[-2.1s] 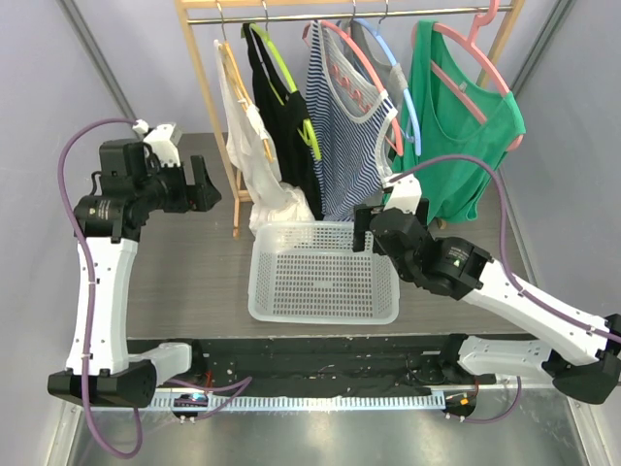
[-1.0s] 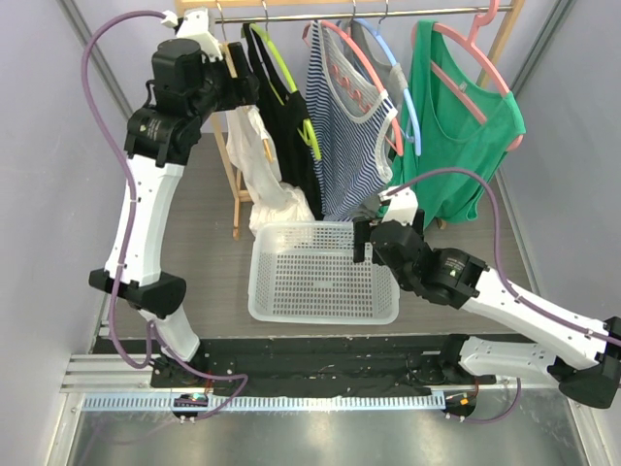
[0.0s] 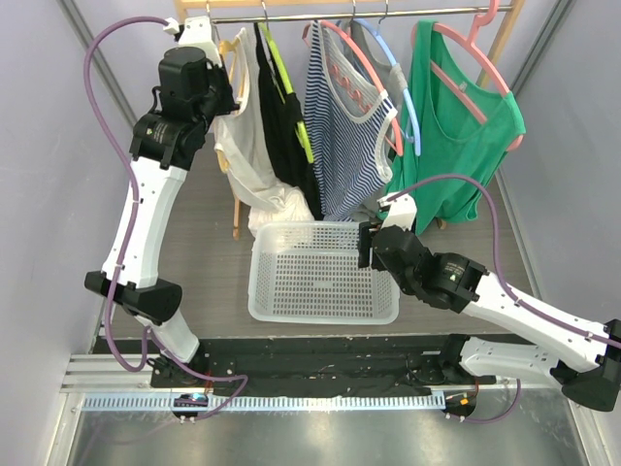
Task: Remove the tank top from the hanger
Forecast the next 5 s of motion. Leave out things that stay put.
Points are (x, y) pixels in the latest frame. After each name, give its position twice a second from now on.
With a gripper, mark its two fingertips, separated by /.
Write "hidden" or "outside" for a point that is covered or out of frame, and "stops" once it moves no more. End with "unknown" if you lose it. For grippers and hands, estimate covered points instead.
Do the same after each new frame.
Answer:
white tank top: (258, 160) (247, 167) (236, 173) (229, 176) (239, 160) (250, 116) (150, 112) (139, 198) (216, 159) (247, 150) (242, 133)
yellow hanger: (225, 89) (213, 100) (202, 110) (188, 112) (167, 75) (194, 10) hidden hidden (82, 49) (104, 32) (136, 13)
white plastic basket: (324, 273) (324, 273) (324, 274) (324, 277) (323, 287) (322, 290) (322, 290) (322, 284) (322, 273) stops
robot's left gripper: (228, 88)/(228, 88) (221, 75)/(222, 75) (212, 100)/(213, 100) (180, 137)/(181, 137) (140, 115)/(142, 116) outside outside outside (54, 63)/(55, 64) (89, 38)/(90, 39) outside
robot's right gripper: (361, 245)/(388, 241) (362, 245)/(383, 241) (363, 244)/(383, 241) (366, 242)/(386, 239) (382, 232)/(402, 231) (360, 262)/(374, 259) (314, 271)/(323, 268) (291, 265)/(291, 264) (300, 239)/(301, 239) (322, 226)/(327, 226) (357, 227)/(364, 228)

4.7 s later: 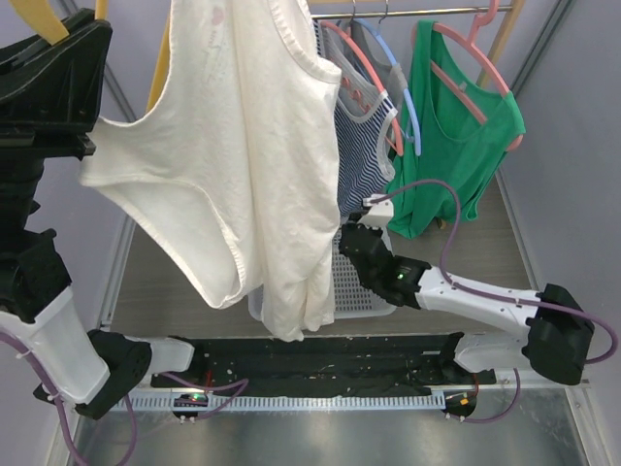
white tank top: (239, 150) (244, 120) (263, 117) (283, 136) (284, 157) (296, 170) (296, 158) (293, 202) (294, 252) (293, 272) (292, 271)
yellow hanger: (116, 19) (151, 9) (188, 22) (201, 47) (159, 55) (210, 37) (239, 45) (266, 116) (287, 183) (294, 216) (293, 216)
robot's left gripper: (104, 10)/(105, 11) outside (169, 21)/(170, 22) (192, 54)/(193, 55) (136, 99)/(136, 101) (196, 45)/(197, 46) (208, 43)/(208, 44) (233, 135)/(233, 136) (272, 209)/(272, 210) (277, 221)/(277, 222) (276, 221)/(276, 221)
robot's right gripper: (345, 227)/(351, 227) (363, 225)/(370, 225) (374, 224)/(381, 225) (375, 226)/(383, 227) (377, 228)/(385, 229) (382, 231)/(391, 233) (382, 233)/(391, 235) (385, 232)/(395, 233) (382, 207)/(397, 207) (357, 214)/(381, 212) (351, 215)/(379, 212)

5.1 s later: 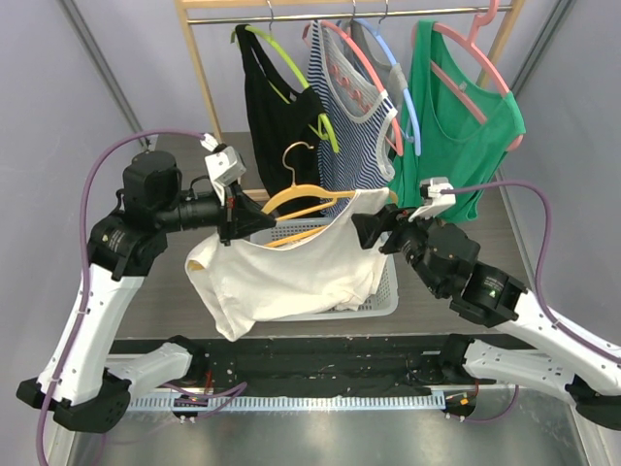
white tank top: (292, 271) (291, 270) (293, 268) (302, 262) (299, 261) (298, 265) (297, 270) stops
yellow hanger: (293, 216) (291, 215) (291, 215) (288, 215) (288, 211) (312, 207) (336, 202) (332, 214) (337, 222) (342, 229) (344, 235)
robot's left gripper: (275, 220)/(275, 221) (274, 221)/(274, 222) (273, 221)/(274, 222) (271, 221)/(271, 222) (262, 218)/(262, 219) (274, 197)/(274, 198) (319, 200)/(319, 201) (321, 212)/(321, 212) (326, 219)/(326, 220) (329, 226)/(329, 227) (329, 225)/(329, 226)
robot's right gripper: (355, 215)/(383, 212) (356, 211)/(380, 208) (365, 207)/(365, 207) (430, 192)/(430, 192) (432, 194)/(432, 194) (425, 197)/(427, 197) (421, 208)/(449, 202) (398, 241)/(409, 224) (383, 244)/(391, 226) (378, 242)/(380, 238) (375, 241)/(375, 241)

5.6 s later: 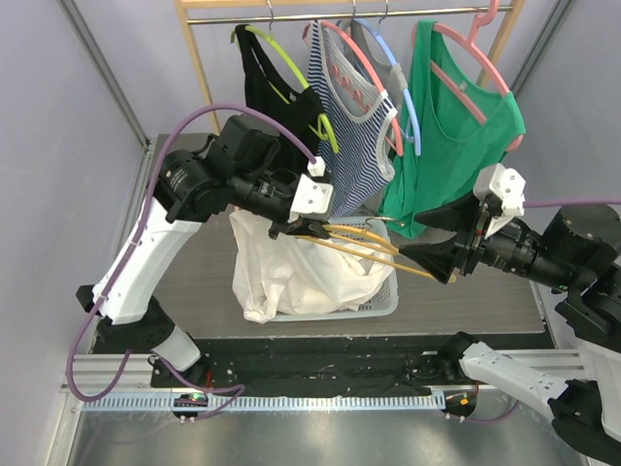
white tank top: (301, 271) (301, 271) (301, 271) (302, 271) (305, 270) (309, 267) (311, 264) (312, 259) (308, 253) (317, 248) (325, 267)
yellow hanger: (347, 243) (346, 242) (350, 242) (365, 239) (367, 231) (369, 222) (373, 220) (380, 219) (396, 230) (456, 236) (472, 215)
robot's left gripper: (329, 235)/(329, 236) (326, 235)/(326, 235) (328, 234)/(328, 235) (334, 216)/(326, 256) (272, 144)/(296, 193) (261, 170)/(288, 208) (275, 183)/(277, 187) (279, 171)/(279, 171) (262, 148)/(262, 148) (304, 141)/(304, 141) (312, 218)/(312, 218)
robot's right gripper: (397, 243)/(412, 214) (380, 247)/(395, 219) (383, 255)/(391, 236) (391, 253)/(391, 252) (389, 246)/(390, 245) (391, 236)/(391, 235) (393, 236)/(394, 235) (400, 236)/(401, 235) (416, 254)/(417, 253) (481, 274)/(482, 273) (490, 254)/(491, 253)

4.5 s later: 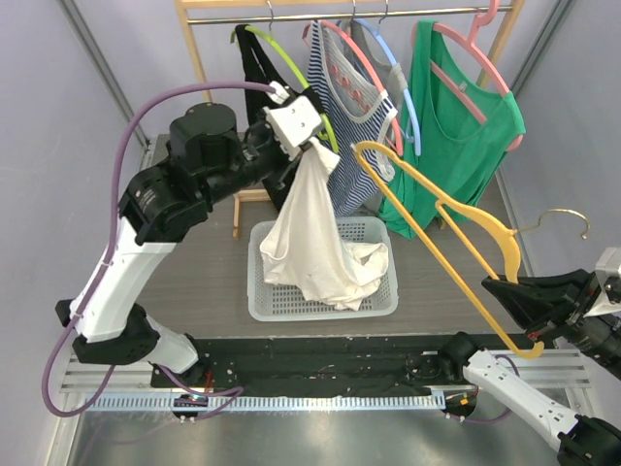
white tank top: (318, 248) (325, 268) stops
yellow hanger: (462, 237) (470, 215) (446, 213) (390, 224) (345, 253) (347, 262) (347, 268) (340, 261) (279, 229) (243, 191) (225, 153)
robot's left gripper: (309, 141)/(309, 141) (310, 223)/(310, 223) (294, 247)/(303, 280) (256, 183)/(275, 235) (266, 223)/(270, 277) (282, 245)/(278, 287) (285, 260)/(283, 278) (284, 266)/(284, 266) (215, 252)/(215, 253) (184, 236)/(185, 236) (210, 180)/(210, 180)
robot's right gripper: (483, 273)/(484, 272) (489, 253)/(490, 252) (472, 245)/(473, 244) (409, 248)/(410, 247) (376, 268)/(376, 267) (379, 273)/(379, 272) (380, 274)/(380, 273) (382, 272)/(385, 257) (402, 245)/(424, 216) (413, 212)/(442, 192) (406, 207)/(435, 190)

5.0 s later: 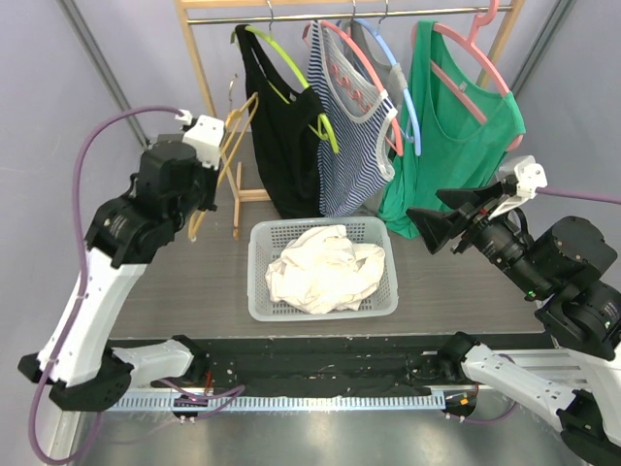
yellow hanger: (225, 153) (225, 137) (225, 120) (225, 108) (220, 94) (213, 79) (216, 78) (219, 79) stops
robot's left gripper: (210, 180)/(210, 180) (214, 156)/(214, 156) (215, 136)/(215, 136) (209, 144)/(210, 144) (210, 117)/(210, 117) (200, 104)/(200, 104) (205, 103)/(205, 103) (208, 106)/(209, 106) (192, 109)/(233, 112) (169, 112)/(215, 120) (174, 123)/(219, 133)
robot's right gripper: (406, 207)/(434, 190) (402, 208)/(429, 191) (395, 209)/(422, 192) (395, 211)/(421, 194) (397, 213)/(423, 196) (398, 215)/(424, 198) (401, 216)/(428, 199) (401, 219)/(428, 201) (376, 192)/(404, 178) (306, 121)/(339, 106) (270, 112)/(310, 92)

